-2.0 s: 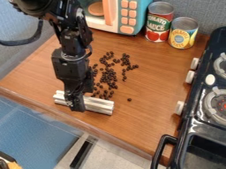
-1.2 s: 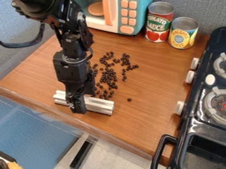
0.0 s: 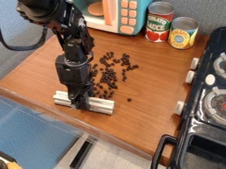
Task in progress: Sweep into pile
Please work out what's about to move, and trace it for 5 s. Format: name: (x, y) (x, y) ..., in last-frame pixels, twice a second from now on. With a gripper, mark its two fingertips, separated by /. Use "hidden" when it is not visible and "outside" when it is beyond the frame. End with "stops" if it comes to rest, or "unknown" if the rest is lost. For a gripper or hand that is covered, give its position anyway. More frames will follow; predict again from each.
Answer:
silver aluminum bar: (84, 102) (86, 99) (89, 92) (92, 85) (94, 78) (97, 71) (99, 65) (99, 62) (100, 59) (96, 56) (99, 70)
dark coffee beans: (108, 75) (108, 74) (108, 72) (108, 69) (108, 66) (109, 63) (109, 60) (109, 59) stops
black robot gripper: (84, 109)/(89, 98) (86, 106)/(90, 95) (89, 99)/(93, 88) (92, 91)/(95, 81) (95, 84)/(97, 74) (98, 76)/(100, 67) (99, 71)/(101, 62) (100, 67)/(101, 58) (100, 64)/(101, 55) (96, 62)/(98, 53) (99, 77)/(101, 67)

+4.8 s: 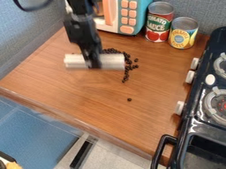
silver aluminum bar: (94, 61) (107, 83) (115, 97) (117, 98) (118, 100) (115, 89) (112, 78) (111, 69) (109, 62) (102, 59) (90, 63)
black robot gripper: (94, 68)/(96, 58) (107, 90)/(108, 80) (116, 104)/(116, 93) (119, 106)/(118, 95) (121, 107)/(120, 96) (118, 96)/(117, 86) (115, 84)/(114, 75) (114, 75)/(112, 66) (112, 67)/(110, 59) (104, 65)/(103, 56) (91, 69)/(91, 60)

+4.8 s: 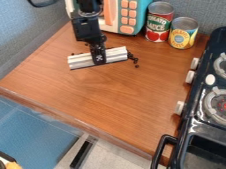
silver aluminum bar: (98, 58) (77, 70) (62, 76) (55, 75) (51, 73) (53, 73) (56, 72) (62, 69) (73, 65) (88, 61) (91, 55)
black robot gripper: (100, 64)/(98, 55) (77, 75)/(81, 67) (60, 81)/(67, 73) (51, 78)/(60, 71) (47, 77)/(56, 69) (49, 77)/(58, 69) (53, 76)/(61, 68) (59, 73)/(67, 65) (70, 70)/(78, 62) (86, 66)/(93, 58) (89, 60)/(96, 52)

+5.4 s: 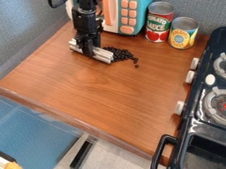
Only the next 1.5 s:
silver aluminum bar: (91, 51) (84, 50) (85, 60) (96, 76)
black robot gripper: (89, 56)/(96, 48) (82, 55)/(89, 47) (82, 65)/(89, 56) (94, 81)/(101, 72)

